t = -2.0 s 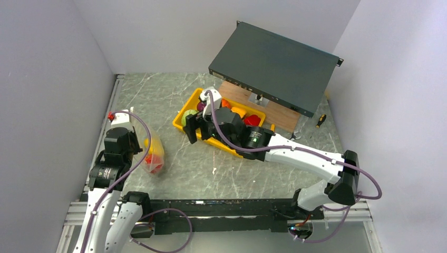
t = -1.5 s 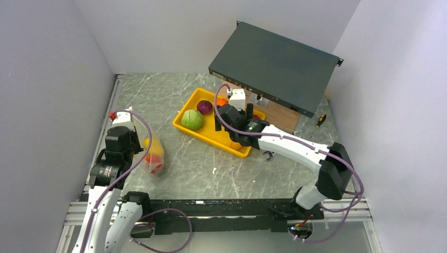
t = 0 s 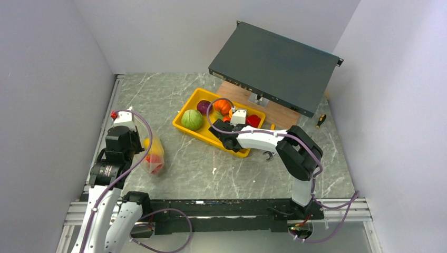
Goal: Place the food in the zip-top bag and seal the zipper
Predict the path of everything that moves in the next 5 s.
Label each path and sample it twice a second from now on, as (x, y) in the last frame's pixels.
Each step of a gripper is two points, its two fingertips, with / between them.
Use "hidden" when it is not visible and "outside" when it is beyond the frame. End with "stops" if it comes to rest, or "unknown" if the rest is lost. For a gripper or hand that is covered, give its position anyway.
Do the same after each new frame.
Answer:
clear zip-top bag: (153, 152) (153, 152) (154, 152) (155, 147) (156, 147) (157, 147) (157, 147) (157, 147) (156, 147) (149, 143) (148, 144)
yellow-orange mango: hidden hidden (211, 126) (169, 138) (156, 132) (156, 132) (159, 145) (159, 154) (159, 155) (150, 157) (149, 157)
round red fruit: (154, 163) (154, 162) (155, 162) (157, 162) (158, 162) (158, 163) (158, 164) (157, 165) (156, 164) (144, 158) (141, 159)
robot's left gripper: (136, 138)/(136, 138) (137, 138)/(137, 138) (141, 137)/(141, 137) (146, 136)/(146, 136) (145, 136)/(145, 136) (144, 136)/(144, 136) (144, 136)/(144, 136) (144, 136)/(144, 136) (144, 136)/(144, 136) (136, 129)/(136, 129) (142, 137)/(142, 137)
robot's right gripper: (233, 137)/(244, 138) (228, 132)/(239, 133) (201, 119)/(212, 118) (160, 139)/(166, 134) (148, 125)/(156, 124) (153, 134)/(165, 133) (151, 131)/(165, 128) (148, 131)/(165, 127) (155, 130)/(172, 125) (198, 120)/(215, 117) (206, 127)/(221, 122)

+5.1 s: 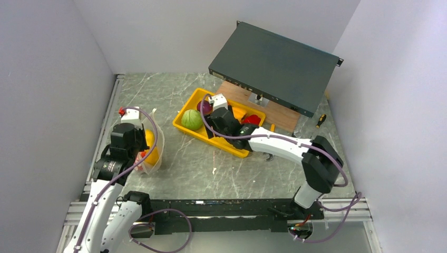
orange carrot with green top: hidden hidden hidden hidden hidden hidden hidden (167, 119) (150, 124) (151, 128) (154, 137)
robot's right gripper: (209, 127)/(224, 121) (209, 122)/(221, 115) (197, 118)/(214, 110) (222, 120)/(231, 112) (228, 126)/(234, 120) (226, 126)/(232, 121) (208, 108)/(216, 104) (165, 122)/(169, 117) (149, 127)/(152, 120) (148, 130)/(153, 124) (147, 133)/(156, 120)

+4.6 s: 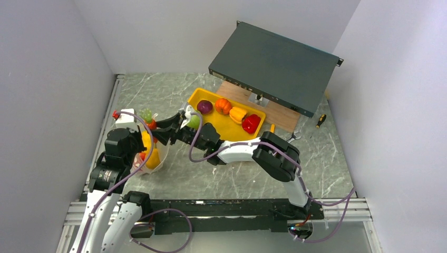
orange carrot with green top: (151, 129) (154, 139) (157, 144) stops
green cabbage: (192, 120) (192, 120) (192, 120) (192, 120) (192, 120) (193, 120) (196, 119) (200, 117) (195, 120) (175, 135) (159, 146)
robot's right gripper: (148, 130)/(153, 124) (147, 134)/(157, 120) (161, 127)/(175, 115) (197, 123)/(215, 119) (187, 121)/(206, 118) (185, 120)/(203, 117) (185, 119)/(201, 117) (200, 120)/(201, 119) (204, 115)/(206, 114) (171, 144)/(174, 141) (166, 152)/(169, 148)

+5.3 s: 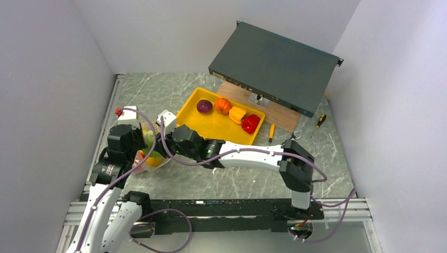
orange carrot with green top: hidden hidden (158, 144) (166, 148) stops
robot's right gripper: (155, 146)/(159, 141) (152, 145)/(158, 142) (145, 152)/(160, 141) (152, 147)/(170, 134) (167, 142)/(182, 132) (215, 115)/(235, 110) (233, 129)/(246, 118) (242, 127)/(254, 115) (245, 129)/(256, 118) (243, 130)/(251, 121) (233, 128)/(243, 119)

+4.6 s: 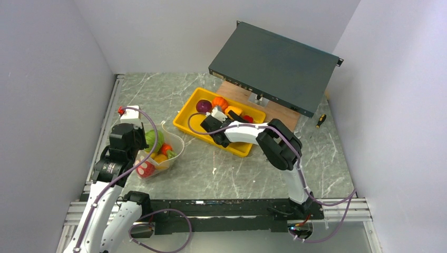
clear zip-top bag: (158, 151) (158, 151) (158, 151) (158, 151) (157, 151) (156, 151) (156, 152) (156, 152) (155, 153) (153, 154) (149, 154)
yellow-orange mango: (160, 161) (160, 161) (160, 161) (160, 161) (160, 161) (160, 163) (159, 164) (159, 164) (158, 164) (156, 164) (150, 166)
orange carrot with green top: (166, 150) (166, 150) (166, 150) (166, 150) hidden hidden hidden (164, 153) (163, 154) (161, 156) (155, 161)
green cabbage: (153, 140) (153, 140) (153, 140) (153, 140) (153, 140) (153, 140) (153, 140) (152, 141) (149, 142) (146, 143) (142, 145)
red bell pepper: (245, 124) hidden hidden (168, 140) (163, 143) (159, 149) (159, 151) (158, 151) (156, 152) (153, 154) (147, 157)
round red fruit: (145, 169) (145, 169) (145, 169) (145, 169) (145, 169) (144, 169) (144, 168) (143, 169) (141, 169) (139, 170) (135, 170)
robot's left gripper: (142, 133)/(142, 133) (142, 133)/(142, 133) (142, 133)/(142, 133) (142, 133)/(142, 133) (141, 133)/(141, 133) (141, 133)/(141, 133) (141, 133)/(141, 133) (141, 133)/(141, 133) (140, 133)/(140, 133) (130, 134)/(130, 134) (129, 134)/(129, 134)
robot's right gripper: (240, 131)/(248, 122) (228, 127)/(240, 119) (212, 129)/(226, 120) (184, 136)/(194, 126) (160, 153)/(169, 141) (158, 155)/(169, 142) (161, 152)/(174, 137) (183, 134)/(200, 120) (199, 126)/(217, 117) (190, 129)/(206, 120) (188, 114)/(204, 105)

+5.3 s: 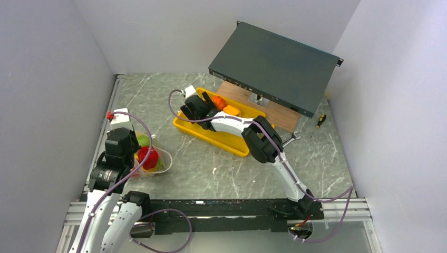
purple onion: hidden hidden hidden (179, 139) (154, 154) (152, 157) (158, 160) (158, 165) (158, 166) stops
robot's left gripper: (129, 134)/(129, 134) (129, 134)/(129, 134) (129, 134)/(129, 134) (130, 134)/(130, 134) (130, 134)/(130, 134) (129, 134)/(129, 134) (129, 134)/(129, 134) (129, 134)/(129, 134) (129, 134)/(129, 134) (130, 134)/(130, 134) (153, 133)/(153, 133)
robot's right gripper: (195, 114)/(209, 105) (197, 112)/(208, 105) (200, 122)/(211, 114) (180, 141)/(190, 131) (150, 160)/(157, 147) (141, 160)/(151, 148) (145, 161)/(158, 146) (159, 147)/(168, 140) (164, 155)/(169, 150) (164, 157)/(165, 157) (172, 154)/(172, 154)

